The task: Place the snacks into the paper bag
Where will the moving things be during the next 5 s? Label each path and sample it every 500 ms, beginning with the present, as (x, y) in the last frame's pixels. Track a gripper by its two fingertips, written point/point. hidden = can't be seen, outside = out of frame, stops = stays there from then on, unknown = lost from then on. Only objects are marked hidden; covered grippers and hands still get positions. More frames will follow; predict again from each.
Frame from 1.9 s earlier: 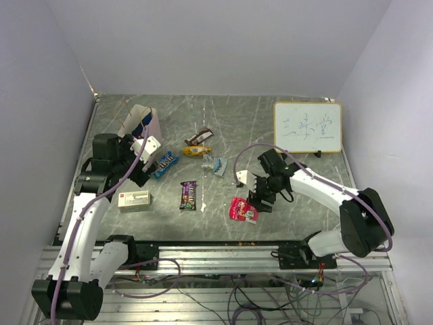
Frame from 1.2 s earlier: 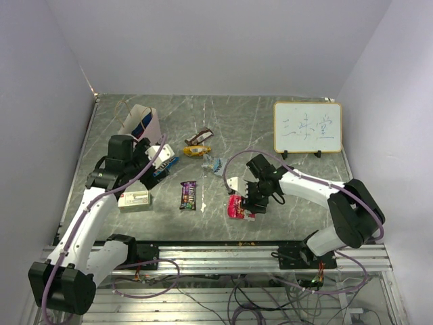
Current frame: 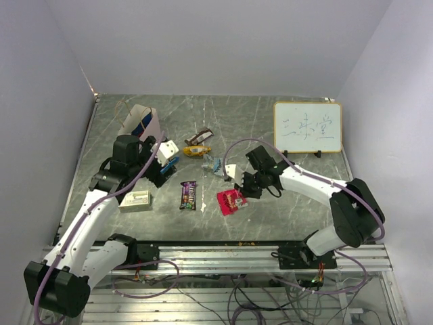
red snack packet: (232, 201) (228, 175) (226, 158) (218, 144) (187, 126) (152, 105) hidden hidden hidden (133, 116) (133, 118)
robot's left gripper: (160, 154)/(173, 173) (174, 152)/(186, 169) (202, 145)/(210, 159) (217, 150)/(218, 152) (207, 150)/(207, 150) (147, 114)/(147, 114) (127, 112)/(127, 112) (125, 112)/(125, 112) (130, 114)/(130, 114) (134, 116)/(134, 116) (135, 120)/(135, 120)
robot's right gripper: (243, 196)/(243, 195) (240, 175)/(241, 174) (236, 153)/(237, 152) (235, 151)/(236, 150) (239, 159)/(245, 147) (245, 157)/(252, 145) (248, 158)/(255, 146) stops

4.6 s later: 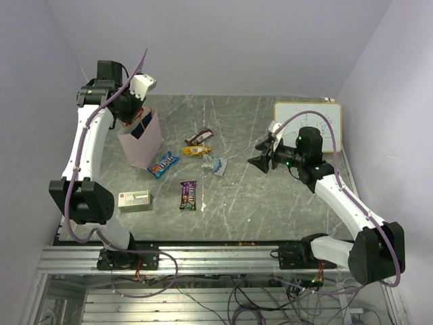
red snack packet: (133, 116) (133, 119) (134, 123) (135, 128) (136, 133) hidden hidden hidden hidden hidden hidden
light blue and silver snack packet: (214, 165) (214, 165) (214, 165) (214, 165) (214, 165) (214, 165) (214, 165) hidden hidden hidden (211, 151)
robot's left gripper: (134, 118)/(134, 118) (136, 121)/(136, 121) (137, 123)/(137, 123) (134, 121)/(138, 123) (120, 105)/(132, 111) (113, 117)/(139, 129) (119, 132)/(143, 144) (120, 133)/(144, 146) (120, 133)/(144, 146) (128, 134)/(149, 148) (142, 139)/(158, 153)
robot's right gripper: (248, 160)/(255, 147) (248, 160)/(255, 148) (248, 160)/(255, 148) (249, 160)/(255, 148) (248, 161)/(255, 148) (235, 170)/(241, 156) (221, 183)/(224, 167) (217, 180)/(220, 167) (218, 176)/(219, 168) (219, 171)/(220, 170) (221, 156)/(221, 155)

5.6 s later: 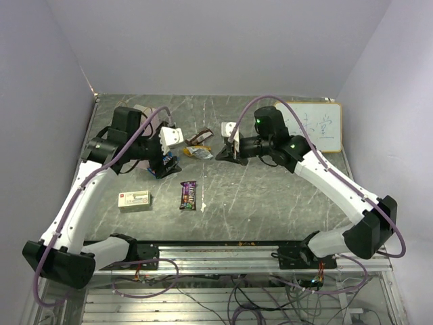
light blue and silver snack packet: (202, 154) (200, 161) (197, 162) (194, 160) (190, 157) (168, 136) (131, 100) hidden hidden hidden (127, 127)
robot's left gripper: (177, 147)/(182, 169) (193, 152)/(193, 174) (199, 165)/(198, 178) (200, 166)/(200, 174) (193, 167)/(194, 171) (156, 132)/(159, 135) (122, 104)/(127, 106) (127, 106)/(130, 108) (132, 109)/(135, 111) (135, 116)/(138, 118) (135, 118)/(137, 120)
robot's right gripper: (216, 159)/(216, 158) (214, 167)/(214, 166) (212, 169)/(212, 167) (212, 170)/(212, 169) (220, 176)/(219, 159) (237, 175)/(240, 158) (246, 169)/(250, 152) stops

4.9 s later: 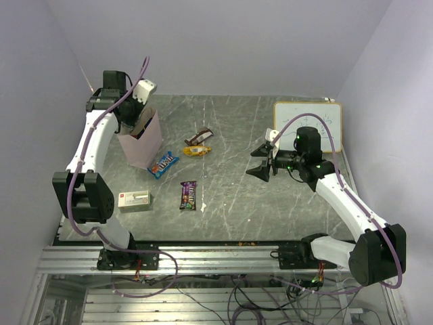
robot's left gripper: (135, 118)/(137, 120) (135, 120)/(137, 122) (133, 119)/(139, 123) (129, 113)/(139, 119) (109, 101)/(133, 115) (126, 114)/(148, 130) (174, 151)/(183, 172) (180, 166)/(184, 184) (182, 178)/(183, 191) (185, 181)/(185, 188) (186, 185)/(186, 185)
robot's right gripper: (246, 171)/(250, 154) (246, 171)/(250, 154) (246, 172)/(250, 155) (246, 171)/(250, 155) (247, 171)/(251, 154) (247, 172)/(254, 150) (250, 169)/(259, 147) stops

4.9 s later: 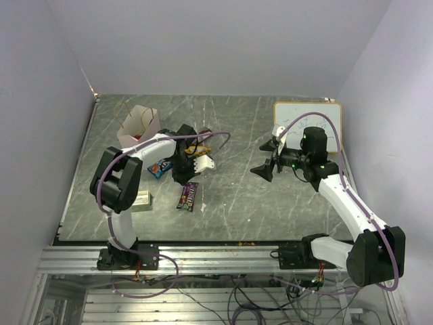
purple M&M's packet: (187, 196) (190, 183) (183, 164) (150, 128) (129, 116) (134, 119) (141, 123) (147, 127) (144, 127) hidden (148, 131)
robot's left gripper: (186, 185)/(186, 185) (185, 174)/(185, 174) (175, 157)/(175, 157) (136, 118)/(136, 118) (110, 101)/(110, 101) (118, 94)/(118, 94) (129, 101)/(129, 101) (134, 115)/(134, 115) (132, 115)/(132, 115) (128, 115)/(128, 115) (129, 124)/(129, 124)

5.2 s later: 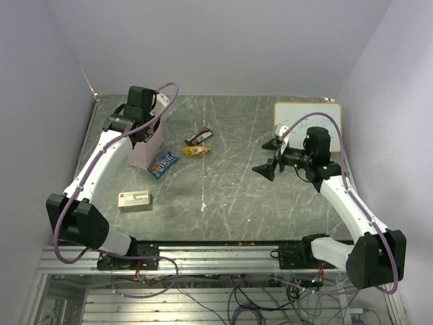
purple M&M's packet: (148, 131) hidden hidden (147, 130) (146, 129) (144, 129) (139, 127) hidden hidden hidden hidden
robot's left gripper: (130, 124)/(130, 124) (125, 120)/(125, 120) (122, 119)/(122, 119) (130, 124)/(131, 125) (132, 123)/(133, 123) (136, 120)/(136, 120) (126, 107)/(126, 107) (121, 103)/(121, 103) (123, 106)/(123, 106) (127, 110)/(127, 110) (129, 112)/(131, 115)

